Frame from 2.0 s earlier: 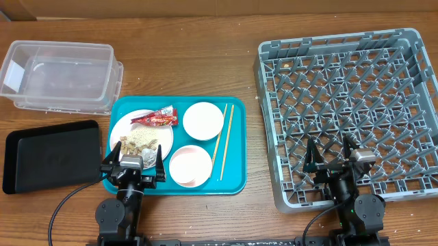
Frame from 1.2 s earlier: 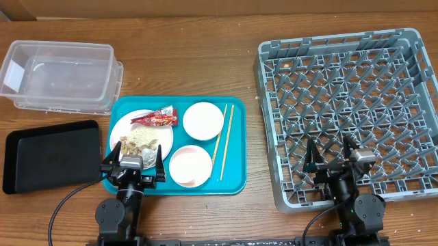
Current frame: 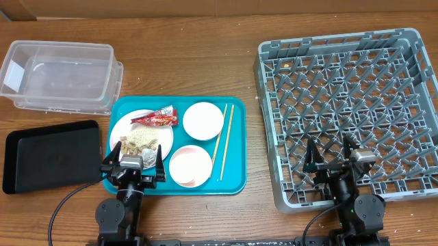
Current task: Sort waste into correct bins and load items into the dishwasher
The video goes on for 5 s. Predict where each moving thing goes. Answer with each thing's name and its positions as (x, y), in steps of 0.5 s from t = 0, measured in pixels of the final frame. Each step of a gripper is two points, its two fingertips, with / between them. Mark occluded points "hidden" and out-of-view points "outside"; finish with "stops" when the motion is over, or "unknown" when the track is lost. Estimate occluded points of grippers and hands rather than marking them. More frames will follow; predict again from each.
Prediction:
red snack wrapper: (156, 118) (156, 118) (156, 118) (156, 118) (156, 118) (156, 118) (156, 118) (154, 116) (149, 112) (146, 111) (144, 107)
robot's left gripper: (122, 143)/(159, 146) (122, 143)/(159, 146) (123, 148)/(159, 150) (114, 149)/(153, 149) (116, 138)/(154, 136) (126, 116)/(160, 123) (126, 114)/(157, 123) (131, 118)/(154, 126) (141, 122)/(145, 123) (139, 123)/(139, 123) (129, 111)/(138, 113)
robot's right gripper: (310, 140)/(344, 137) (310, 140)/(344, 137) (309, 144)/(342, 142) (319, 134)/(356, 135) (314, 125)/(352, 128) (312, 125)/(350, 128) stops

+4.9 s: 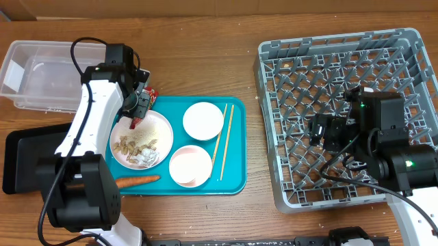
red snack wrapper: (144, 107) (144, 107) (144, 111) (139, 80) (88, 56) hidden hidden hidden (81, 82) stops
crumpled white napkin: (144, 158) (144, 158) (144, 158) (144, 158) (144, 158) (144, 158) (144, 158) (144, 158) (144, 158) (143, 147) (142, 139)
robot's left gripper: (133, 112)/(134, 112) (128, 109)/(144, 112) (139, 119)/(140, 120) (135, 110)/(135, 110) (83, 74)/(83, 74) (70, 94)/(100, 85) (109, 135)/(144, 125) (120, 148)/(156, 137) (132, 158)/(163, 145) (149, 158)/(149, 158) (131, 118)/(131, 118)

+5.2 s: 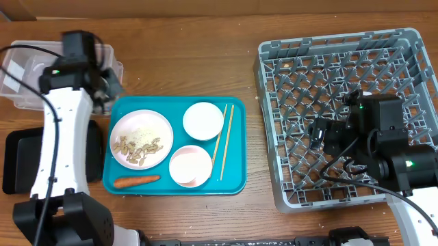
black rectangular tray: (53, 156) (53, 156) (53, 156) (53, 156) (53, 156) (53, 156) (53, 157) (53, 163) (55, 169) stops
robot's left gripper: (103, 93)/(104, 93) (64, 91)/(87, 76) (81, 117)/(105, 103) (75, 121)/(101, 107) (75, 122)/(101, 107) (86, 137)/(86, 137) (83, 177)/(83, 177) (81, 196)/(82, 196) (70, 196)/(70, 196) (52, 145)/(58, 127) (64, 134)/(70, 118)

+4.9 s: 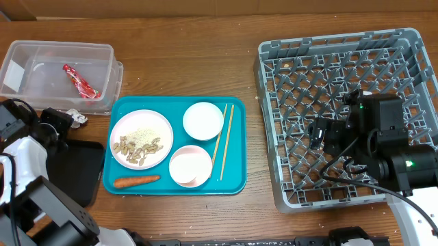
red snack wrapper: (81, 82) (81, 82) (81, 82) (81, 82) (81, 82) (74, 86) (62, 92) stops
crumpled white napkin: (74, 118) (74, 118) (77, 119) (80, 121) (45, 80) (69, 67) (90, 67) stops
black rectangular tray: (53, 170) (53, 170) (53, 170) (53, 170) (53, 170) (53, 170) (53, 170) (53, 170) (54, 168) (55, 153) (55, 152)
robot's left gripper: (63, 132)/(69, 117) (66, 133)/(70, 117) (73, 124)/(74, 119) (80, 123)/(80, 123) (46, 82)/(46, 82) (65, 84)/(77, 66) (80, 147)/(80, 147) (81, 159)/(81, 159) (78, 144)/(79, 144) (83, 127)/(83, 127) (92, 138)/(96, 132)

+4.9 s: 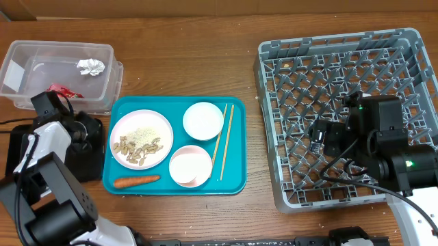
white cup: (184, 168) (184, 168) (184, 168) (185, 167) (191, 151) (210, 107) (231, 110) (251, 113) (280, 115) (323, 118) (365, 121)
robot's left gripper: (93, 135)/(95, 132) (111, 139)/(121, 132) (157, 152)/(174, 149) (168, 163)/(179, 162) (175, 163)/(175, 163) (208, 104)/(208, 104) (247, 115)/(247, 115) (252, 114)/(252, 114) (253, 114)/(253, 114) (246, 120)/(251, 117) (170, 123)/(179, 119)
robot's right gripper: (310, 132)/(347, 136) (310, 130)/(347, 133) (310, 133)/(347, 137) (310, 136)/(348, 140) (313, 135)/(351, 140) (299, 112)/(333, 113) (263, 130)/(273, 112) (264, 131)/(268, 114) (264, 129)/(268, 115) (265, 125)/(271, 114) (325, 107)/(345, 111)

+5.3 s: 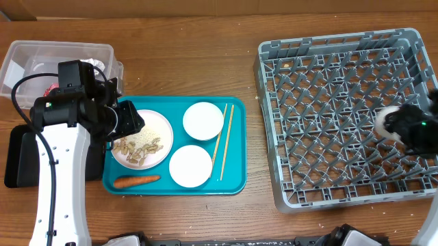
white cup: (390, 123) (397, 148) (392, 155) (391, 159) (392, 158) (393, 158) (393, 158) (393, 158) (393, 158) hidden hidden
white bowl: (203, 121) (203, 121) (203, 121) (203, 121) (203, 121) (203, 121) (204, 121) (227, 95) (282, 56) (336, 58) (389, 61)
robot's right gripper: (384, 124)/(404, 138) (395, 143)/(414, 159) (390, 140)/(418, 164) (356, 115)/(378, 133) (244, 104)/(269, 99) (216, 126)/(231, 124) (222, 124)/(223, 123) (239, 99)/(239, 99) (349, 46)/(349, 46) outside (433, 68)/(433, 68)

